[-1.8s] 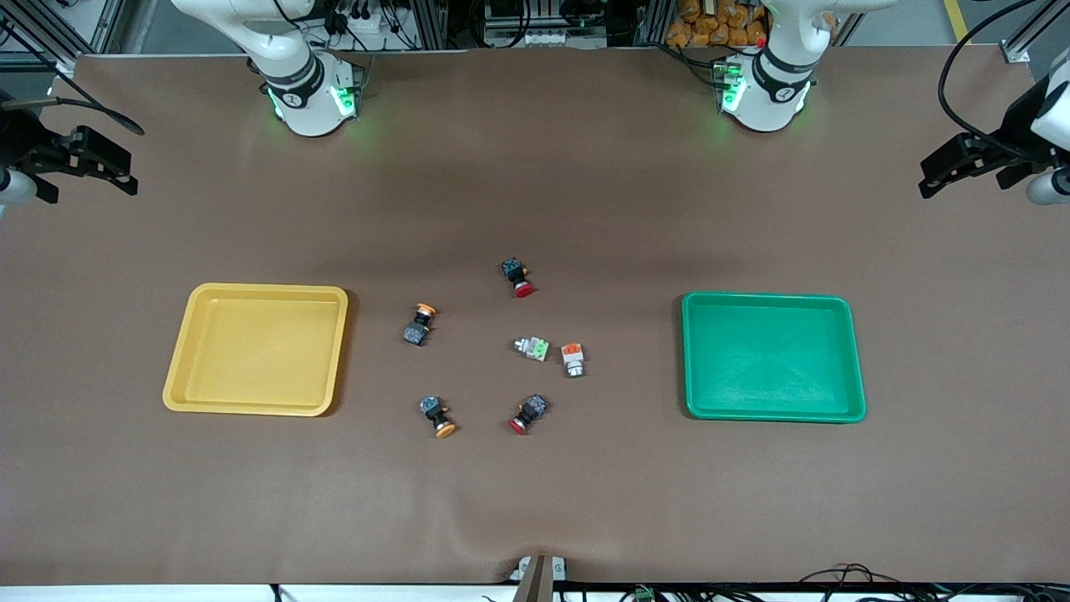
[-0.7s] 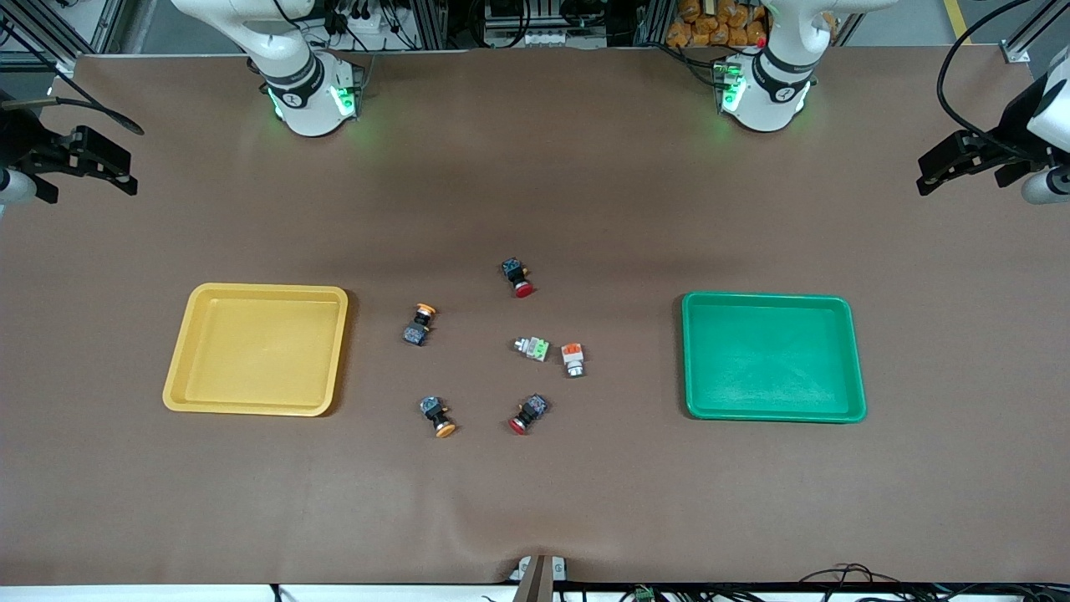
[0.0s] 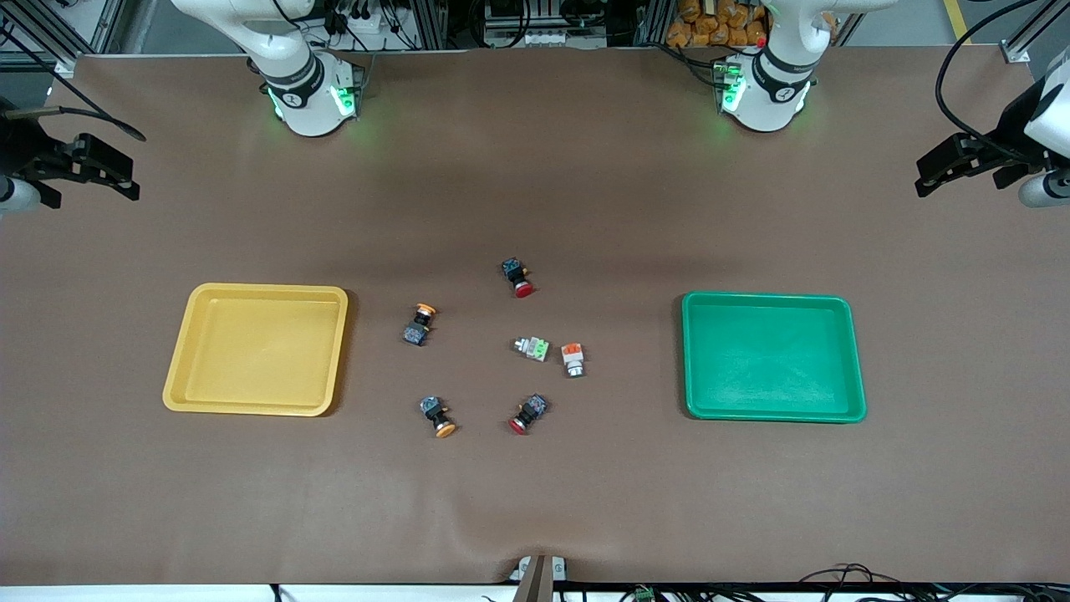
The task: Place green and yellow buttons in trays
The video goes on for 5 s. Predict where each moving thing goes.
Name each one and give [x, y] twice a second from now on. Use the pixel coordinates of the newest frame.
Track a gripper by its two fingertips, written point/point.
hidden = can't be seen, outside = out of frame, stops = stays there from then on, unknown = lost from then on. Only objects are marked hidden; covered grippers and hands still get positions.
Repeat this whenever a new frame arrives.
yellow push button with black body: [420, 324] [420, 324] [420, 324] [420, 324] [420, 324] [420, 324] [420, 324] [420, 324] [404, 322] [345, 326] [272, 336]
robot's left gripper: [923, 188]/[995, 178] [925, 188]/[998, 177] [916, 190]/[989, 180] [878, 207]/[949, 199] [730, 272]/[788, 258] [624, 332]/[673, 316] [571, 360]/[615, 346] [556, 361]/[597, 347] [563, 358]/[589, 349] [569, 359]/[587, 353] [636, 357]/[658, 350]
robot's right gripper: [64, 202]/[136, 194] [92, 236]/[157, 229] [96, 251]/[162, 246] [159, 260]/[215, 264] [254, 293]/[303, 306] [335, 317]/[379, 331] [390, 325]/[430, 342] [395, 330]/[428, 345] [403, 330]/[419, 338] [335, 330]/[352, 337] [251, 343]/[269, 347]

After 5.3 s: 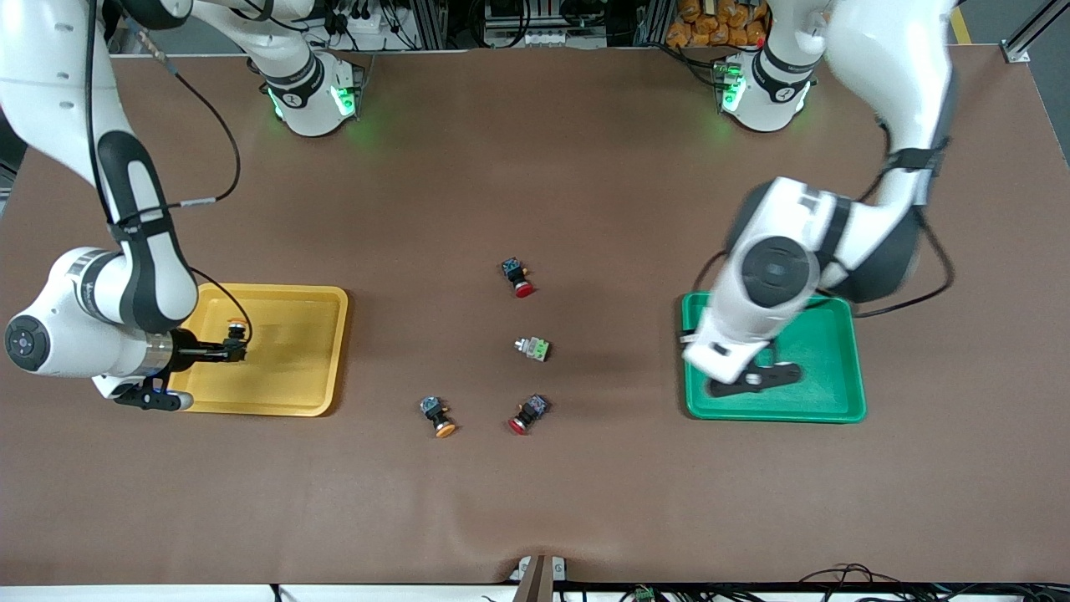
yellow push button with black body: [436, 416] [436, 416] [436, 416] [436, 416] [436, 416] [436, 416] [436, 416] [436, 416] [439, 417] [419, 423] [365, 419]
robot's left gripper: [702, 346]/[726, 341] [792, 338]/[815, 334] [816, 344]/[837, 341] [799, 351]/[846, 344] [739, 350]/[784, 336] [641, 357]/[680, 333] [586, 379]/[619, 348] [542, 377]/[565, 341] [535, 366]/[554, 330] [537, 364]/[554, 328] [537, 359]/[548, 338]
robot's right gripper: [225, 351]/[243, 353] [223, 355]/[241, 356] [216, 352]/[253, 353] [255, 356]/[295, 357] [307, 354]/[348, 364] [347, 365]/[382, 390] [376, 393]/[416, 401] [423, 396]/[465, 394] [416, 406]/[457, 402] [417, 413]/[435, 412] [340, 406]/[359, 406]

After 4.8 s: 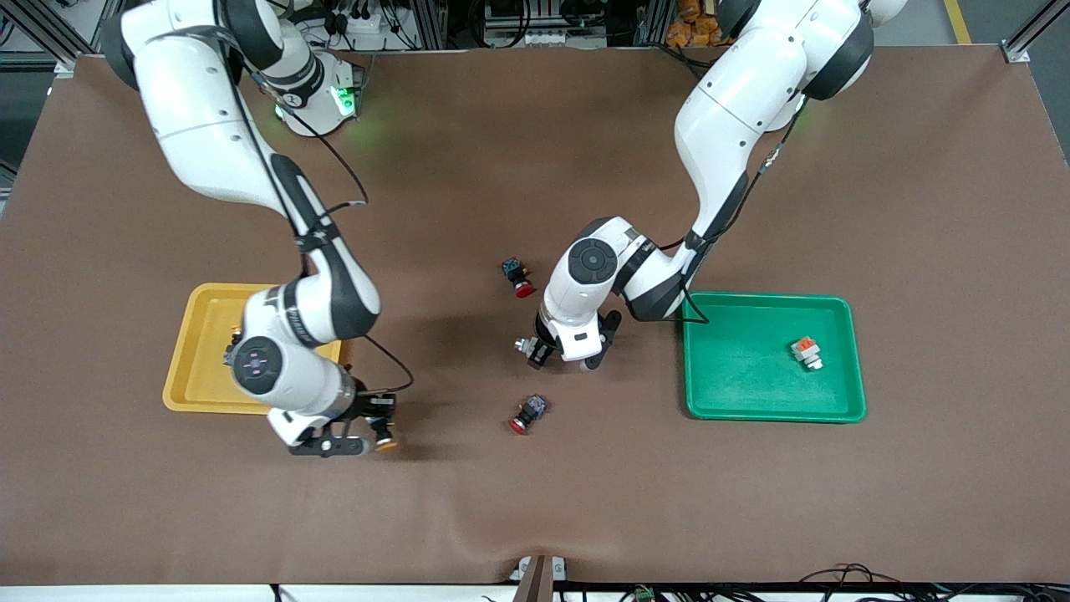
yellow push button with black body: [381, 431] [335, 396] [289, 360] stops
white and green button: [532, 348] [557, 353] [583, 359] [668, 355] [749, 353] [767, 357] [762, 363] stops
robot's left gripper: [537, 360]/[550, 335] [535, 358]/[544, 343] [581, 379]/[593, 362] [675, 370]/[690, 354] [770, 366]/[789, 354] [756, 375]/[774, 365] [749, 385]/[790, 364] [806, 379]/[854, 356] [831, 352]/[887, 333] [874, 301]/[941, 287] [924, 261]/[995, 250]
robot's right gripper: [372, 413]/[391, 412] [289, 380]/[308, 381] [272, 343]/[289, 346] [264, 343]/[293, 349] [187, 370]/[236, 378] [144, 340]/[199, 346] [51, 231]/[114, 238] [68, 196]/[132, 200] [70, 202]/[137, 201] stops

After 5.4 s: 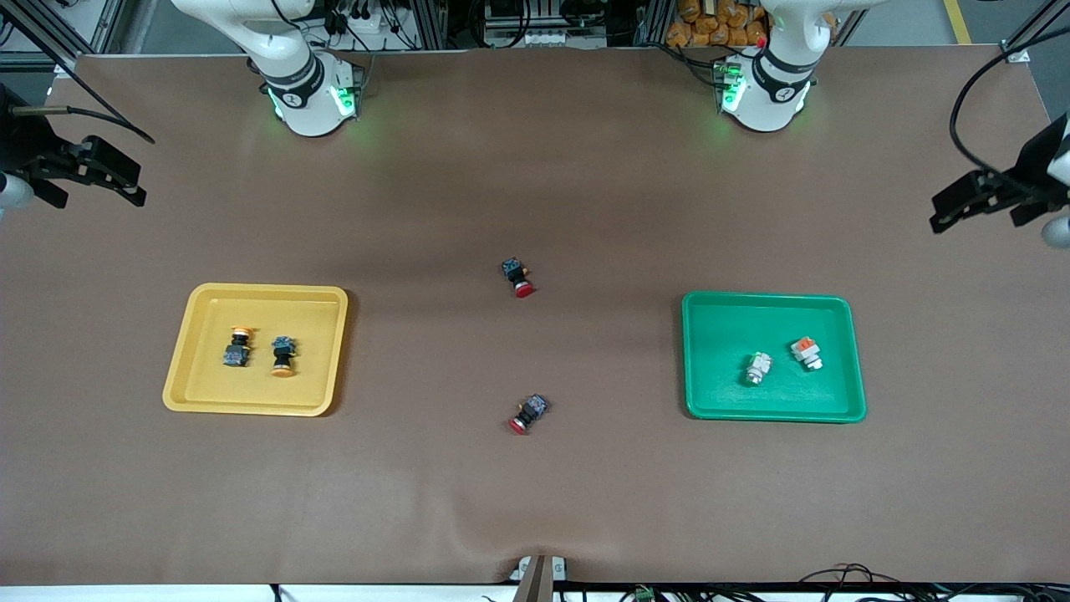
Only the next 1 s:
robot's left gripper: [939, 225]/[1014, 215] [946, 192]/[1021, 184] [947, 177]/[1021, 168]

